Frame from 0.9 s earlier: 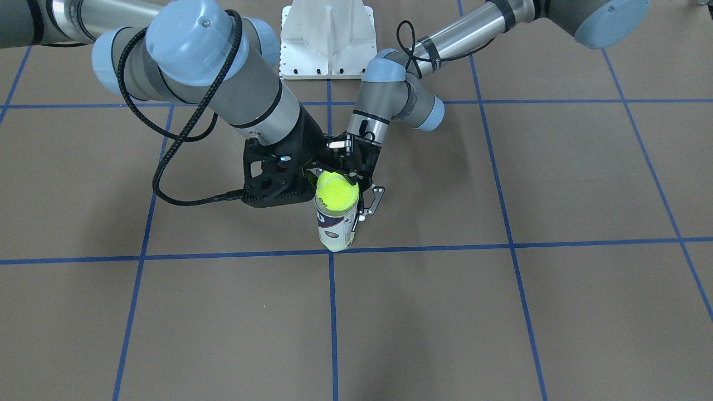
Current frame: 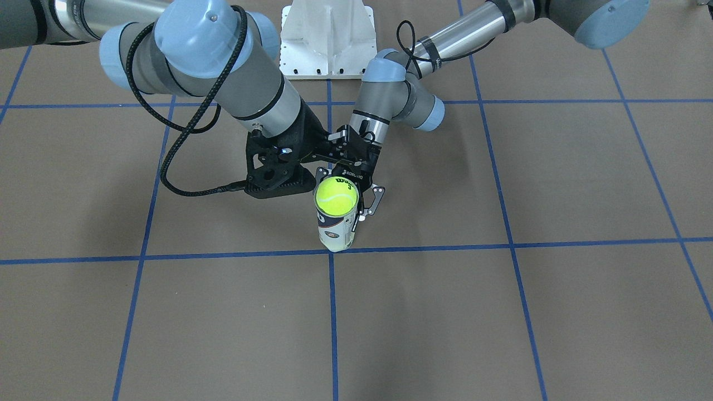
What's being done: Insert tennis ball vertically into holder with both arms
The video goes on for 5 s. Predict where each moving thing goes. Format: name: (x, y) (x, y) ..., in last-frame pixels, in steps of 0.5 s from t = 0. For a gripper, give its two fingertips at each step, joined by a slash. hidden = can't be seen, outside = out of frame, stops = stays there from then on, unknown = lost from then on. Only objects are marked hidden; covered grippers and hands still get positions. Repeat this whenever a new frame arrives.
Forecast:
yellow tennis ball: (336, 196) (338, 196) (340, 196) (340, 196) (340, 197) (340, 198) (339, 204) (339, 211) stops
robot's left gripper: (350, 230)/(322, 219) (351, 230)/(322, 219) (359, 229)/(321, 215) (360, 229)/(321, 215) (360, 229)/(321, 215) (360, 229)/(322, 216) (360, 229)/(322, 216) (358, 227)/(319, 213) (365, 215)/(327, 200) (395, 178)/(358, 162) (436, 155)/(396, 136)
robot's right gripper: (357, 174)/(309, 181) (359, 171)/(310, 179) (360, 166)/(311, 175) (354, 170)/(321, 177) (338, 180)/(338, 180) (341, 185)/(341, 185) (344, 184)/(344, 184) (350, 182)/(333, 185) (345, 177)/(292, 188) (296, 187)/(240, 197) (131, 252)/(78, 261)

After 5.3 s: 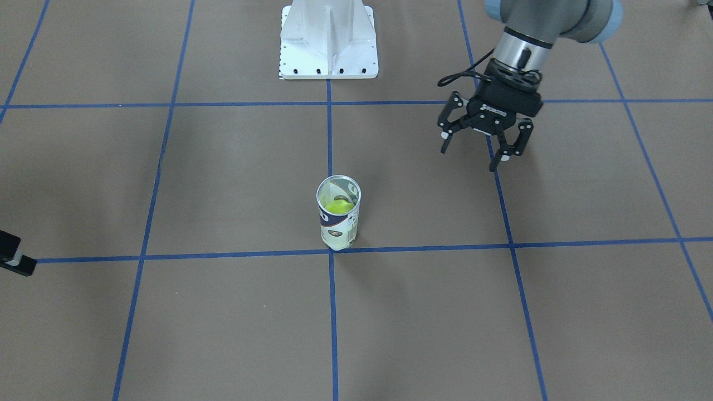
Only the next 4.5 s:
robot's left gripper: (488, 169)/(444, 152) (611, 181)/(559, 174) outside/(678, 174) outside outside outside outside stops
robot's right gripper: (32, 273)/outside outside outside outside outside outside outside outside outside outside

